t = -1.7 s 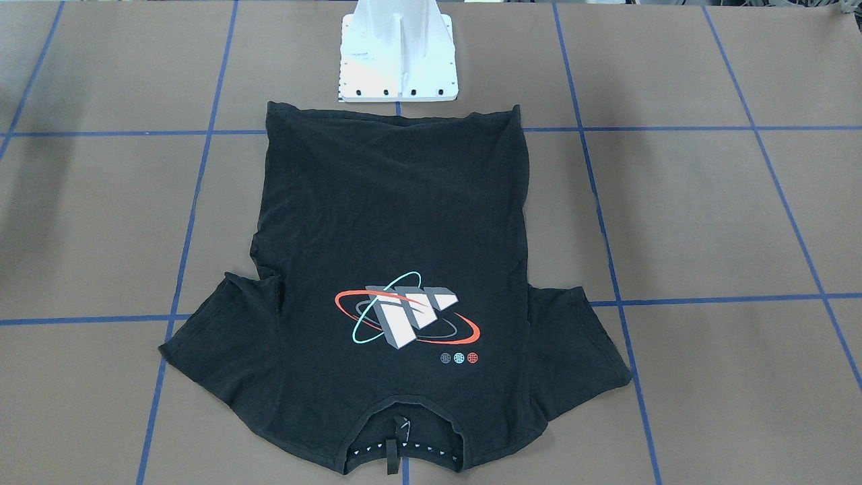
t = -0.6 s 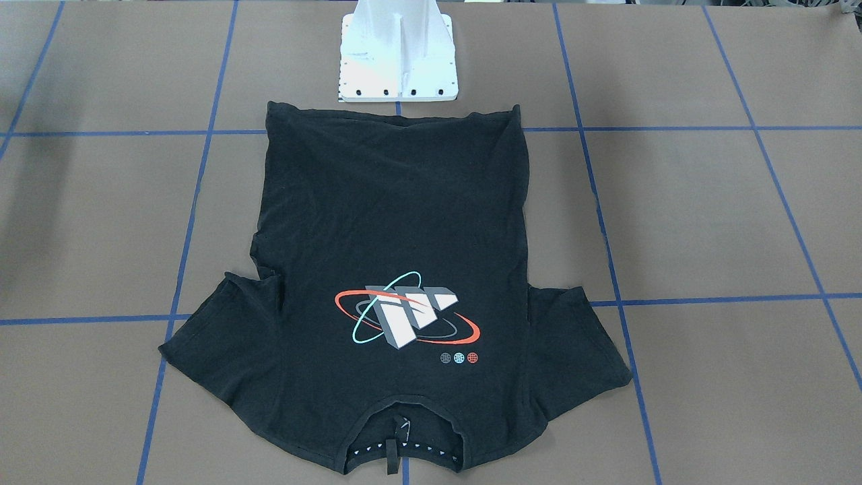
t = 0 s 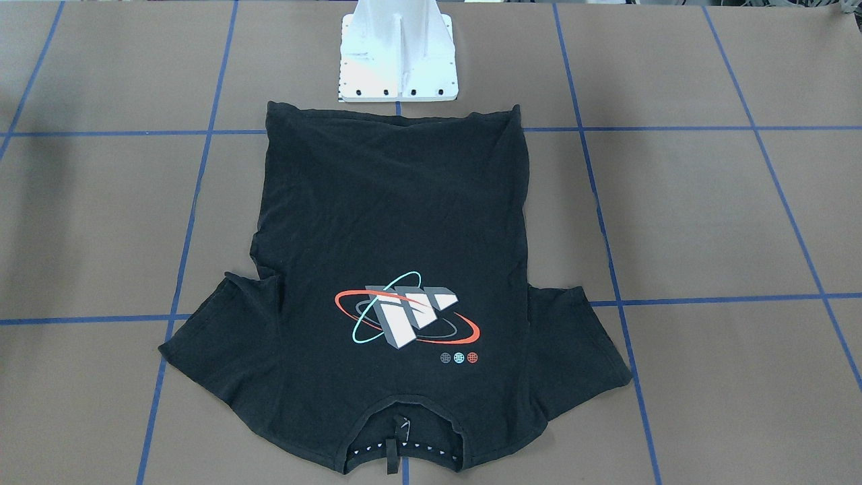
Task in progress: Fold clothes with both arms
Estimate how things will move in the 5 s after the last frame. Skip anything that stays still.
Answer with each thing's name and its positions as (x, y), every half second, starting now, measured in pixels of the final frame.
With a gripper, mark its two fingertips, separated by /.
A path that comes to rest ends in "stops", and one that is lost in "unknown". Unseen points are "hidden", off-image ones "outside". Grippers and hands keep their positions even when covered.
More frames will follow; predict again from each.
robot's right gripper: outside (74, 300)/(17, 308) (159, 330)/(110, 332) (181, 339)/(134, 340) (188, 343)/(144, 343) (181, 350)/(141, 350) (171, 353)/(152, 353) (176, 349)/(176, 349) (243, 325)/(243, 325) (320, 330)/(319, 330) (339, 333)/(336, 333)

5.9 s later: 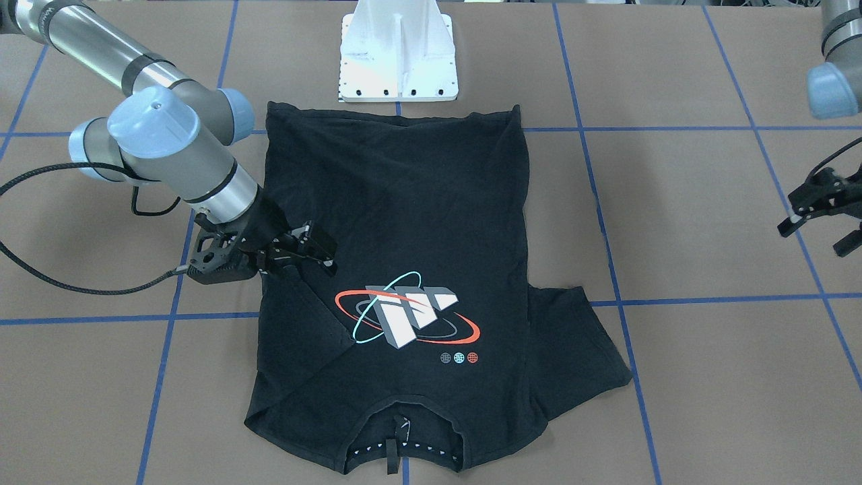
robot's left gripper: (809, 269)/(759, 251) (734, 338)/(691, 317) (677, 367)/(644, 351) (645, 374)/(621, 364) (634, 379)/(617, 372) (632, 381)/(620, 376) (614, 362)/(613, 361) (532, 330)/(532, 330) (475, 343)/(475, 343) (464, 356)/(464, 356) (448, 351)/(447, 351)
robot's right gripper: (323, 263)/(277, 269) (294, 232)/(250, 240) (296, 229)/(252, 237) stops

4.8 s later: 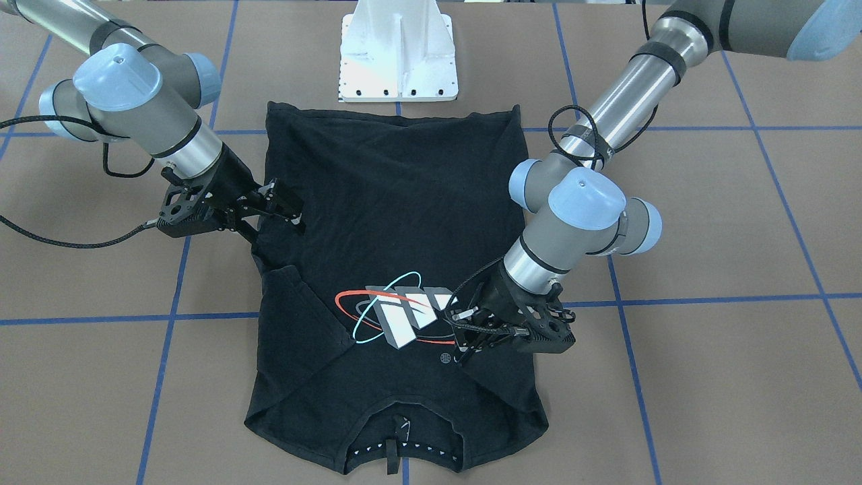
robot's left gripper: (455, 356)/(454, 355) (447, 345)/(437, 345) (483, 279)/(445, 267) (509, 236)/(474, 222) (516, 237)/(481, 224) (517, 238)/(482, 225) (519, 240)/(484, 227) (522, 242)/(487, 230) (524, 242)/(490, 232) (540, 213)/(508, 213) (541, 140)/(510, 146)
robot's right gripper: (302, 232)/(258, 239) (301, 231)/(258, 238) (311, 224)/(273, 218) (310, 168)/(277, 152) (290, 125)/(262, 108) (284, 117)/(259, 101) (283, 114)/(262, 100) (280, 112)/(268, 104) (277, 103)/(277, 103) (262, 86)/(262, 86) (261, 81)/(260, 81)

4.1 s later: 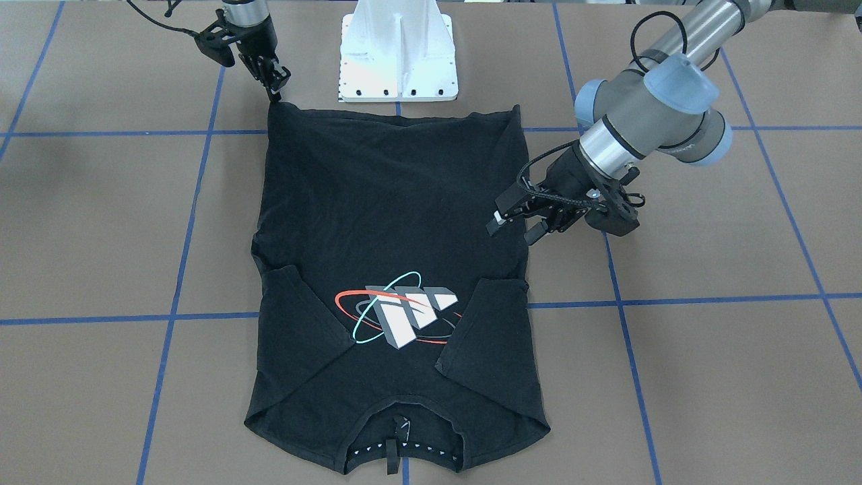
black printed T-shirt: (396, 284) (393, 282) (391, 279) (391, 279) (391, 279) (391, 279) (391, 279) (390, 271) (388, 254) (386, 237) (386, 232)
robot's left gripper: (527, 241)/(493, 233) (544, 198)/(512, 200) (534, 129)/(505, 135) (525, 102)/(499, 109) (520, 100)/(496, 107) (518, 102)/(496, 108) (512, 106)/(498, 110) (503, 103)/(503, 103) (494, 68)/(493, 68) (481, 25)/(481, 26) (494, 22)/(494, 22)
robot's right gripper: (276, 100)/(276, 100) (261, 84)/(261, 84) (261, 81)/(261, 81) (261, 81)/(261, 81) (261, 81)/(261, 81) (260, 82)/(260, 82) (261, 82)/(261, 82) (261, 82)/(261, 82) (253, 77)/(253, 77) (237, 55)/(236, 55) (222, 43)/(222, 43)

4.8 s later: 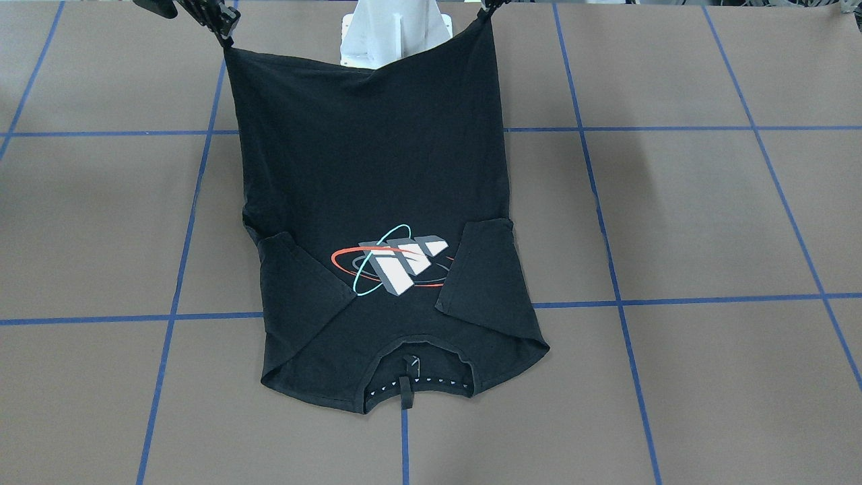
black printed T-shirt: (385, 226) (386, 240) (387, 254) (390, 268) (396, 282) (398, 288) (405, 295) (412, 301) (419, 308) stops
robot's left gripper: (486, 22)/(485, 22) (497, 30)/(496, 30) (512, 85)/(511, 86) (539, 165)/(538, 165) (567, 238)/(566, 238) (562, 292)/(561, 293) (573, 316)/(572, 316) (573, 322)/(573, 322) (585, 328)/(585, 329) (596, 331)/(595, 333) (606, 331)/(599, 341)
robot's right gripper: (226, 45)/(226, 45) (226, 48)/(226, 48) (230, 93)/(230, 92) (218, 166)/(218, 166) (216, 227)/(216, 227) (220, 282)/(219, 281) (229, 323)/(229, 323) (253, 347)/(252, 347) (257, 361)/(256, 361) (259, 364)/(259, 363) (291, 380)/(267, 361)

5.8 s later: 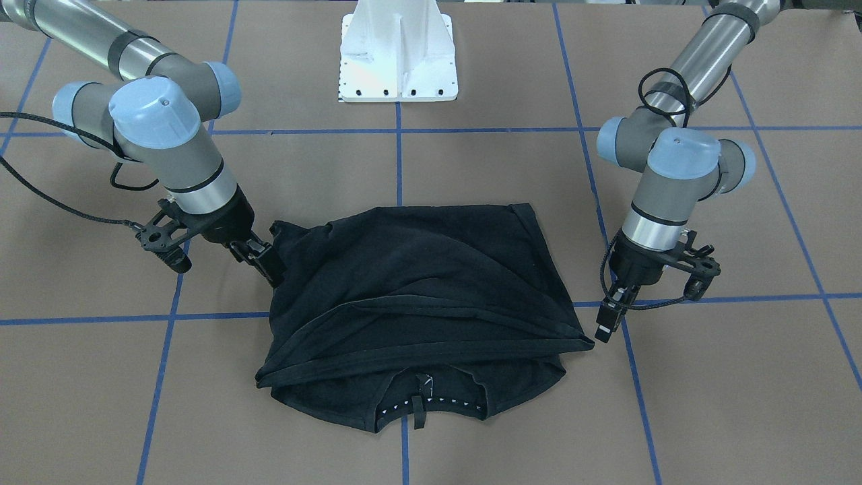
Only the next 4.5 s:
robot's right gripper: (277, 284)/(247, 262) (288, 262)/(262, 238) (288, 227)/(264, 208) (295, 223)/(271, 206) (291, 222)/(278, 213) (284, 228)/(284, 228) (269, 199)/(269, 199) (273, 126)/(273, 126) (275, 161)/(275, 161) (273, 226)/(265, 218)

